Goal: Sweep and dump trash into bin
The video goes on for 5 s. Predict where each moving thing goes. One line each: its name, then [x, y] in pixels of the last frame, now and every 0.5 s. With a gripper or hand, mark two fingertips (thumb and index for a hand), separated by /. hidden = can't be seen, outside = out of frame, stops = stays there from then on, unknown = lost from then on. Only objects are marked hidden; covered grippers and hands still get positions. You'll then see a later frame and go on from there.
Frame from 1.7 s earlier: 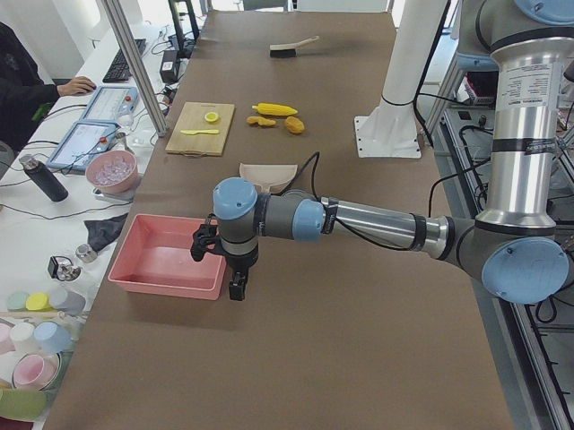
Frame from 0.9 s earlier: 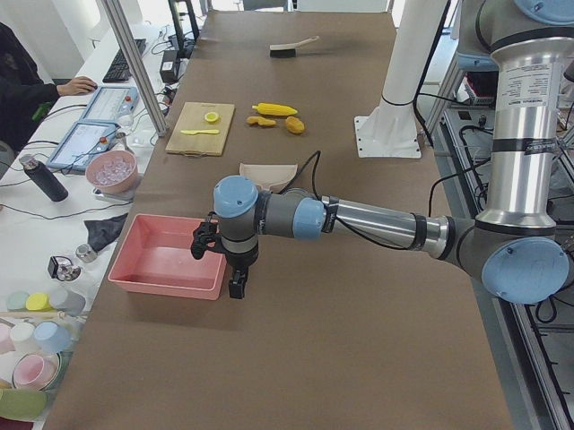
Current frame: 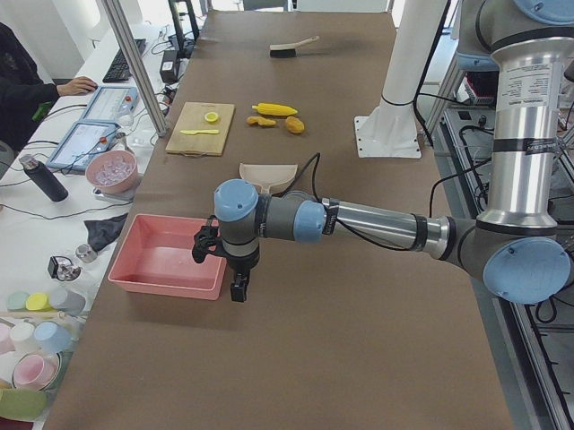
robot's left gripper: [242, 298]/[250, 268] [242, 299]/[250, 268] [242, 298]/[250, 268] [242, 299]/[250, 268] [242, 299]/[250, 269] [242, 300]/[249, 270] [240, 300]/[248, 270] [240, 300]/[247, 270] [240, 300]/[247, 270] [239, 299]/[247, 269] [232, 289]/[242, 260]

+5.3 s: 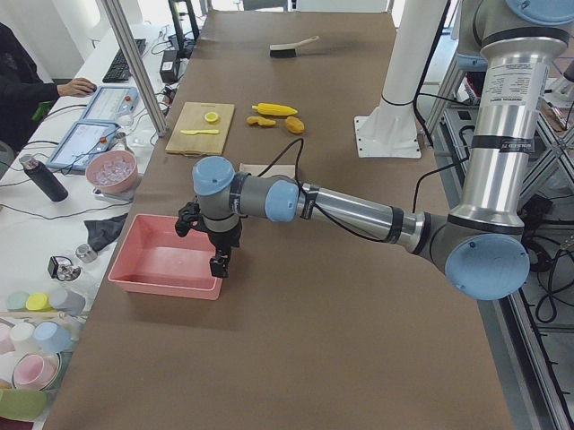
robot's left gripper: [224, 275]/[235, 248] [210, 231]/[225, 207] [208, 195]/[226, 177] [216, 185]/[235, 169] [231, 181]/[250, 166] [234, 173]/[254, 159] [244, 166]/[266, 154] [247, 172]/[270, 163] [247, 176]/[271, 168] [246, 184]/[270, 179] [245, 191]/[268, 187]

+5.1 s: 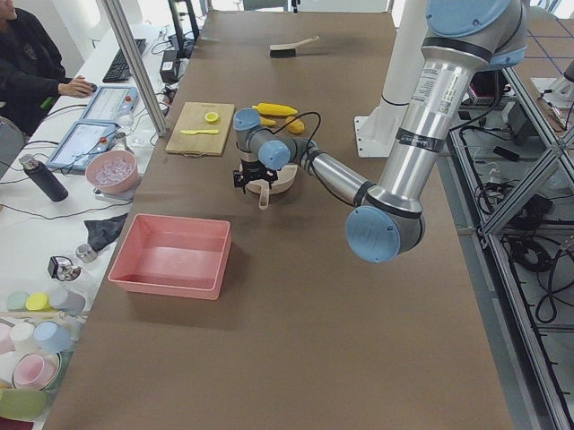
hand on the left: [86, 86]/[93, 88] [86, 86]/[93, 88] [86, 86]/[93, 88] [86, 86]/[93, 88] [86, 86]/[93, 88] [86, 86]/[93, 88] [85, 85]/[93, 87] [84, 85]/[92, 87] [84, 84]/[91, 86] [73, 79]/[80, 82] [48, 77]/[53, 82]
robot's left gripper: [246, 192]/[269, 188] [248, 193]/[272, 189] [254, 194]/[277, 192] [260, 194]/[283, 192] [259, 199]/[281, 198] [258, 202]/[280, 202] [259, 205]/[277, 205] [259, 204]/[274, 205] [260, 203]/[273, 203] [262, 203]/[271, 203] [260, 203]/[268, 203]

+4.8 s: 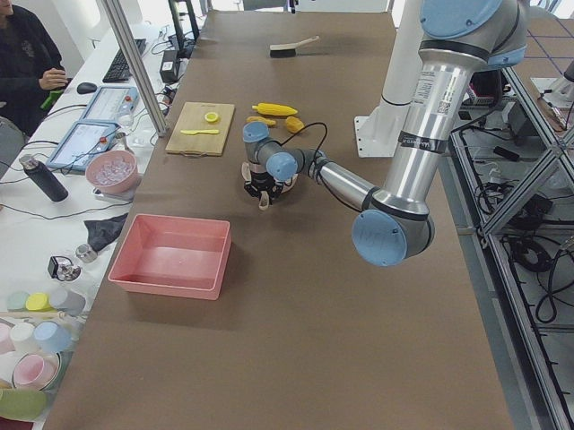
beige dustpan: [269, 180] [262, 176] [259, 171] [258, 163] [257, 158] stops
hand on the left: [62, 72]/[67, 77] [20, 88]/[24, 93] [5, 92]/[9, 96] [10, 86]/[14, 89] [17, 82]/[22, 85] [29, 84]/[35, 88] [40, 88]/[47, 92] [50, 94]/[57, 98] [44, 87]/[51, 91] [35, 79]/[42, 83] [27, 71]/[33, 74]
robot's left gripper: [261, 203]/[270, 203] [255, 200]/[263, 201] [251, 188]/[260, 189] [251, 181]/[259, 182] stops
robot's right gripper: [295, 16]/[297, 8] [293, 16]/[296, 9] [288, 15]/[290, 8] [282, 16]/[282, 9] [282, 18]/[281, 13] [286, 20]/[284, 15] [299, 21]/[296, 16] [304, 30]/[302, 24] [307, 38]/[306, 31] [311, 43]/[309, 36] [309, 48]/[306, 41]

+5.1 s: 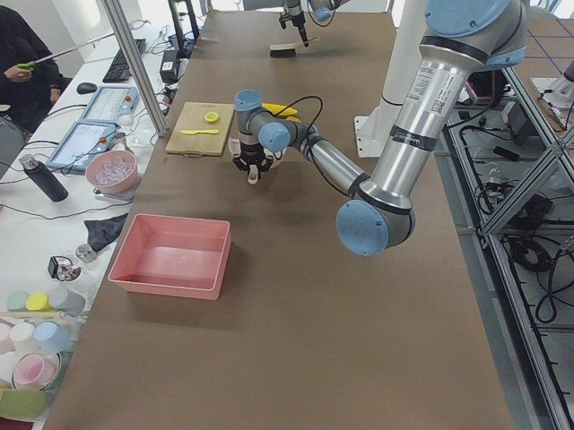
hand brush with black bristles: [289, 48] [289, 48] [289, 48] [288, 48] [288, 48] [285, 44] [271, 24] [270, 28] [272, 38] [275, 51] [278, 60]
hand on the left: [25, 69]/[31, 73] [34, 64]/[41, 69] [43, 60]/[50, 65] [47, 71]/[54, 75] [51, 82]/[58, 85] [55, 90]/[61, 94] stops
robot's left gripper: [250, 177]/[259, 178] [251, 177]/[259, 177] [251, 176]/[259, 177] [251, 177]/[259, 177] [251, 178]/[260, 178] [251, 177]/[260, 177] [251, 175]/[259, 176] [250, 174]/[259, 174] [250, 173]/[259, 174] [249, 172]/[258, 172] [247, 166]/[256, 167]
robot's right gripper: [308, 49]/[305, 41] [307, 50]/[305, 42] [306, 51]/[304, 45] [306, 52]/[305, 47] [305, 51]/[304, 48] [299, 45]/[298, 43] [289, 31]/[288, 29] [288, 37]/[289, 35] [288, 44]/[288, 42] [293, 55]/[293, 52] [299, 63]/[298, 60]

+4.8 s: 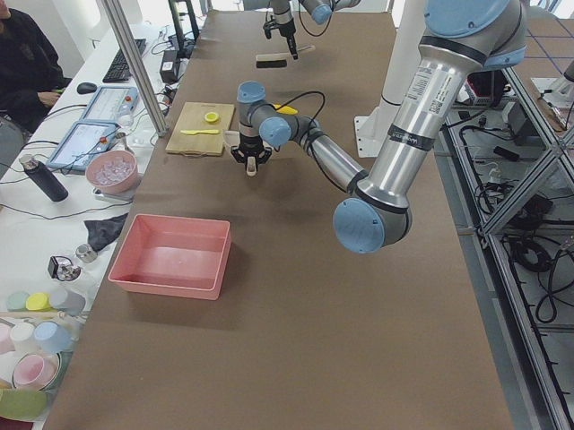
beige dustpan: [251, 147] [257, 143] [263, 141] [266, 144] [268, 145] [270, 147] [272, 148] [274, 147] stops
hand brush with black bristles: [278, 59] [279, 61] [280, 61] [279, 60] [281, 65] [283, 70] [284, 75] [283, 82] [282, 88] [281, 94] [283, 99]
hand on the left: [54, 93]/[60, 97] [54, 78]/[62, 84] [63, 72]/[70, 77] [85, 84]/[92, 86] stops
robot's left gripper: [247, 169]/[256, 170] [253, 159]/[261, 161] [256, 161]/[264, 163] [261, 161]/[270, 162] [265, 163]/[274, 163] [266, 164]/[274, 164] [267, 164]/[275, 164] [271, 165]/[279, 164] stops
robot's right gripper: [297, 61]/[297, 58] [301, 64]/[300, 61] [299, 63]/[298, 61] [300, 61]/[299, 59] [300, 63]/[300, 61] [299, 69]/[298, 67] [303, 79]/[302, 77] [306, 85]/[306, 83] [300, 91]/[299, 89] [296, 97]/[296, 94] [298, 103]/[298, 101]

